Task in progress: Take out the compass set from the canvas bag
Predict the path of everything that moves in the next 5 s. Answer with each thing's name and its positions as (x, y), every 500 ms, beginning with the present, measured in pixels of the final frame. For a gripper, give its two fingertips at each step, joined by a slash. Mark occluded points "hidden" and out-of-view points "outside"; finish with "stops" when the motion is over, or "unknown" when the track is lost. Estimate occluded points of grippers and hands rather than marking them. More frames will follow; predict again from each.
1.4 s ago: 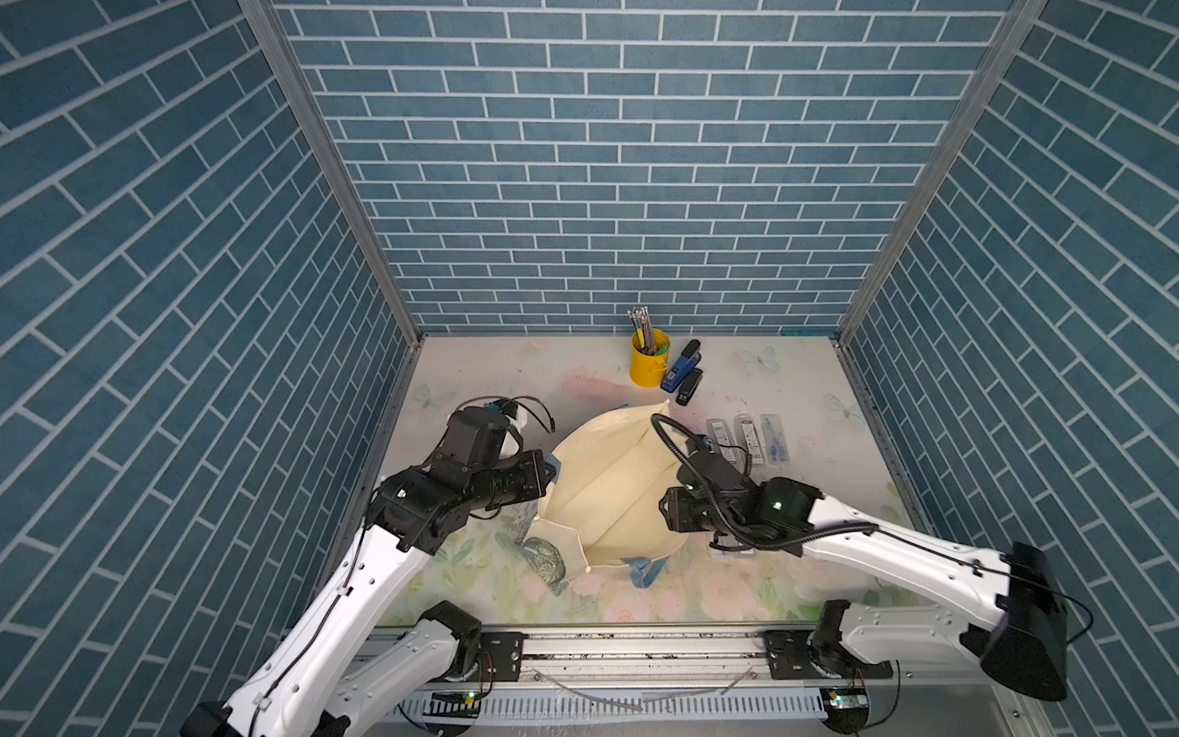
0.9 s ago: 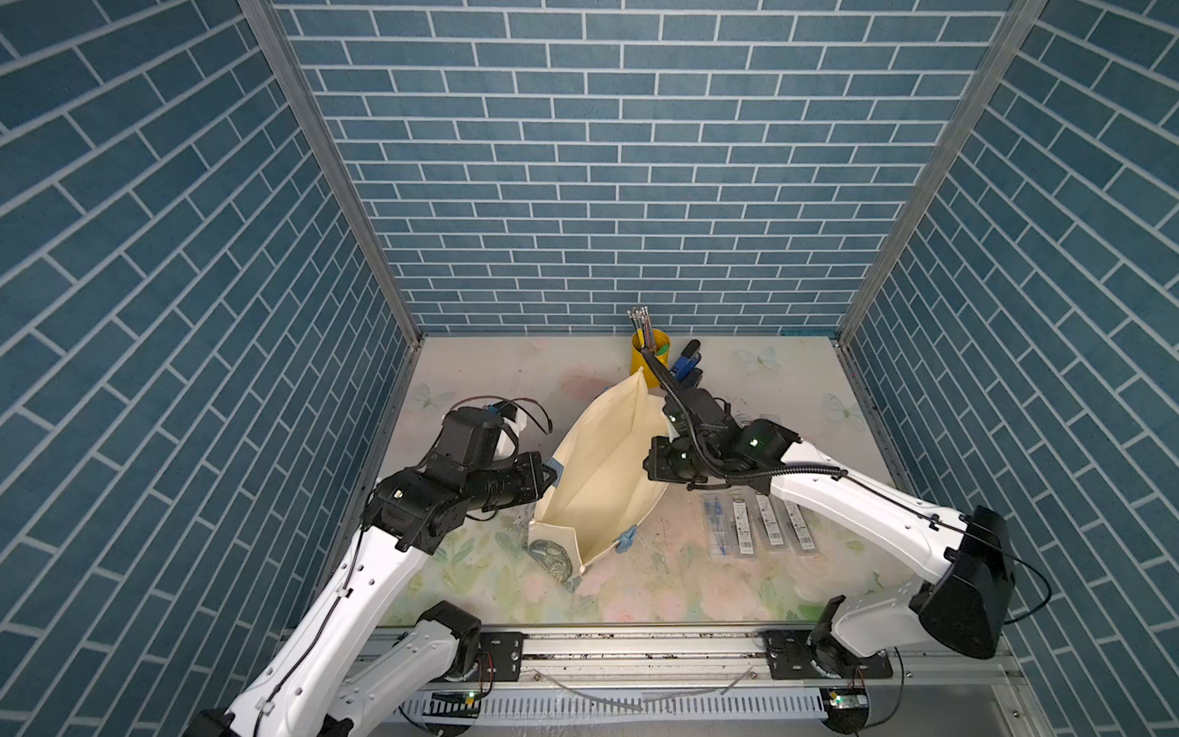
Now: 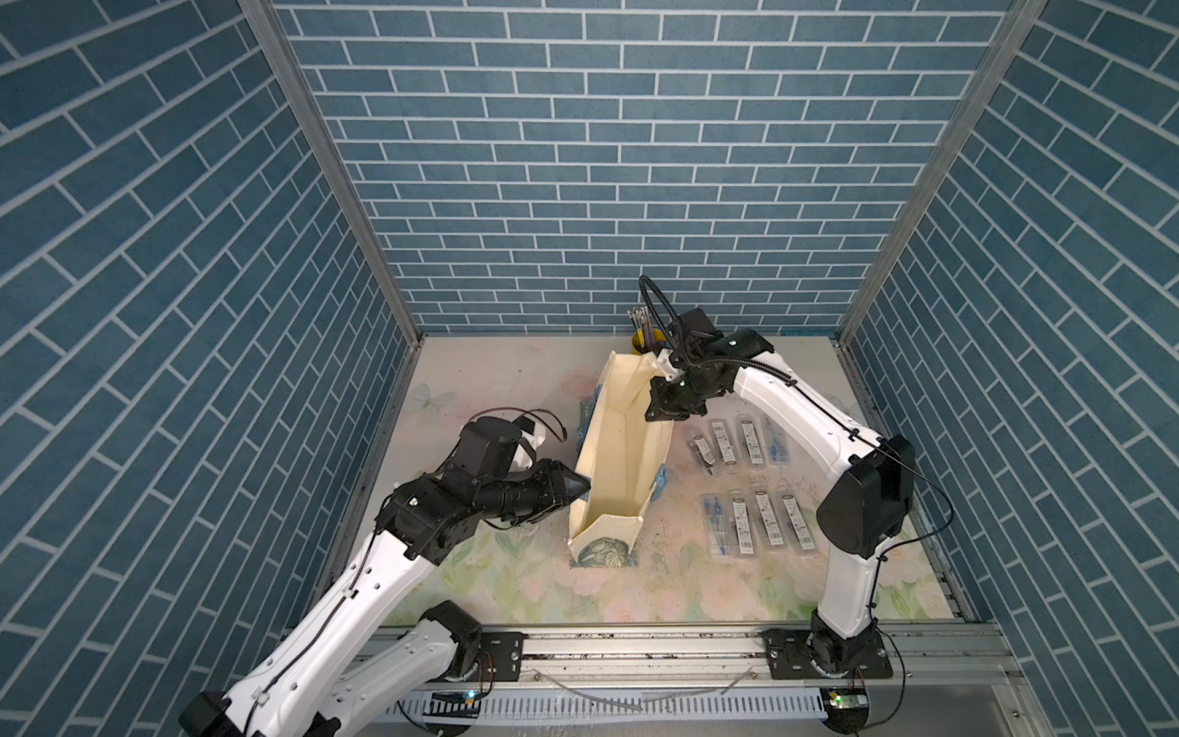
cream canvas bag with blue handles: (621, 461) (612, 470) (578, 466) (561, 466) (563, 466) (597, 467) (618, 468) stops
robot's left gripper: (573, 495)/(589, 486) (559, 488)/(592, 474) (522, 451)/(563, 449) (499, 461)/(540, 453) (497, 466)/(538, 459) (495, 455)/(536, 451) (503, 456)/(542, 453) (513, 461)/(550, 457) (483, 450)/(524, 452) (467, 452)/(504, 455) (464, 435)/(505, 436)
robot's right gripper: (648, 417)/(650, 417) (643, 398)/(663, 399) (674, 357)/(699, 357) (599, 438)/(623, 442) (601, 452)/(602, 453) (643, 420)/(643, 421) (638, 441)/(639, 440) (648, 437)/(656, 436) (693, 400)/(726, 387) (765, 465)/(808, 457) (784, 444)/(829, 447)

